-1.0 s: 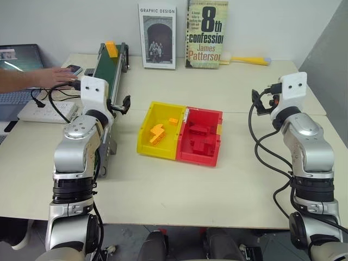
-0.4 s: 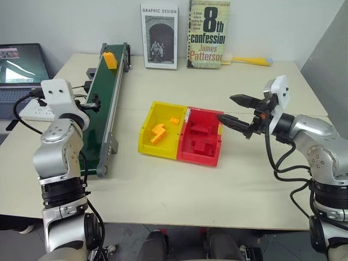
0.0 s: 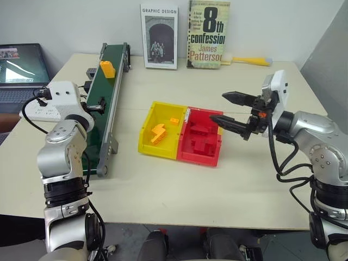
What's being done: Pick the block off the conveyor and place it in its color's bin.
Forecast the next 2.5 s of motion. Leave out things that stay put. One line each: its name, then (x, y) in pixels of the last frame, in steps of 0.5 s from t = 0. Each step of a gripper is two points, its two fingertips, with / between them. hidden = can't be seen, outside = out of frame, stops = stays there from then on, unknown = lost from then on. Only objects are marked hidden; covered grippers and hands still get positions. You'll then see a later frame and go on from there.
orange-yellow toy block: (108, 69) (104, 82) (99, 98) (96, 113) (97, 118) (153, 115)
left gripper: (68, 98)/(103, 98) (73, 101)/(107, 101) (76, 102)/(109, 101) (85, 104)/(104, 104) (87, 105)/(99, 104) (155, 104)/(164, 109)
right gripper: (209, 117)/(222, 95) (203, 127)/(214, 102) (201, 130)/(211, 104) (201, 128)/(212, 103) (201, 125)/(213, 100) (209, 144)/(220, 117)

